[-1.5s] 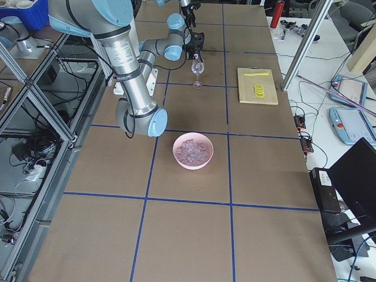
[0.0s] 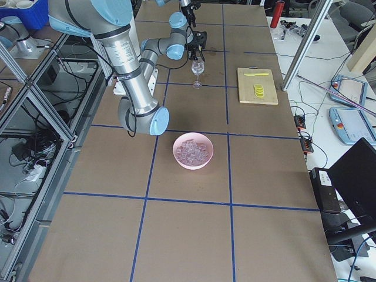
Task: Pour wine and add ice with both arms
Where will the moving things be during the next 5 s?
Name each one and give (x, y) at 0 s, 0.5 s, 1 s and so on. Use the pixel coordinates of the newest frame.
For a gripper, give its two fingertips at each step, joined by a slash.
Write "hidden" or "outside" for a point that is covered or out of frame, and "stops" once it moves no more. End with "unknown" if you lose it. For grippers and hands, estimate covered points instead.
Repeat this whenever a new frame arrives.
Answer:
robot's left gripper: (194, 28)/(190, 32) (195, 26)/(191, 31) (199, 17)/(194, 21) (203, 7)/(197, 10) outside/(199, 1) outside outside outside outside stops
robot's right gripper: (197, 52)/(196, 60) (202, 50)/(199, 63) (212, 61)/(210, 73) (214, 86)/(216, 96) (212, 118)/(218, 130) (208, 148)/(214, 166) (210, 159)/(215, 178) (211, 163)/(216, 183) (211, 164)/(215, 184) (210, 173)/(212, 194) (208, 180)/(209, 201)

